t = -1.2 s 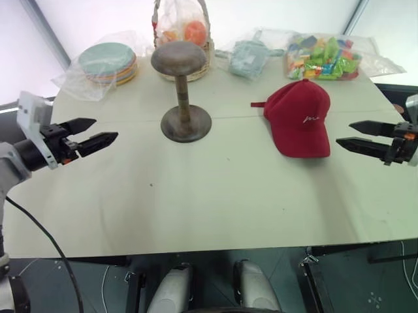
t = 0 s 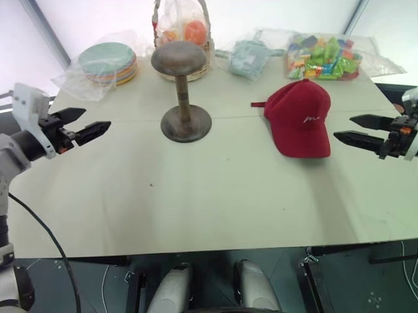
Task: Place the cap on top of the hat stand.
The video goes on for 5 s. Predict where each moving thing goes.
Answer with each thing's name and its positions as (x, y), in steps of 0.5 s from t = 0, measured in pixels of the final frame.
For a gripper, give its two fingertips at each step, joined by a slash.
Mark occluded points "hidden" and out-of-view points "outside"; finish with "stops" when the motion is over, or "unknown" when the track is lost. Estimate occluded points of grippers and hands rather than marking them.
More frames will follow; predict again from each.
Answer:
red baseball cap: (297, 117) (297, 117) (297, 117) (297, 117) (293, 115) (283, 105) (242, 72) (194, 35) (171, 53) (168, 70) (167, 86)
left gripper: (86, 110)/(111, 123) (149, 109)/(160, 134) (153, 130)/(166, 152) (148, 132)/(163, 154) (149, 128)/(164, 149) (136, 120)/(153, 140) (117, 110)/(136, 129) (96, 98)/(118, 117) (90, 94)/(113, 113) (98, 97)/(120, 115) (104, 100)/(126, 116)
right gripper: (349, 119)/(334, 134) (339, 123)/(326, 145) (316, 123)/(318, 153) (307, 135)/(307, 162) (295, 134)/(295, 151) (281, 127)/(283, 133) (238, 93)/(240, 100) (187, 54)/(190, 63) (161, 72)/(164, 85) (154, 86)/(157, 110) (150, 104)/(155, 142)

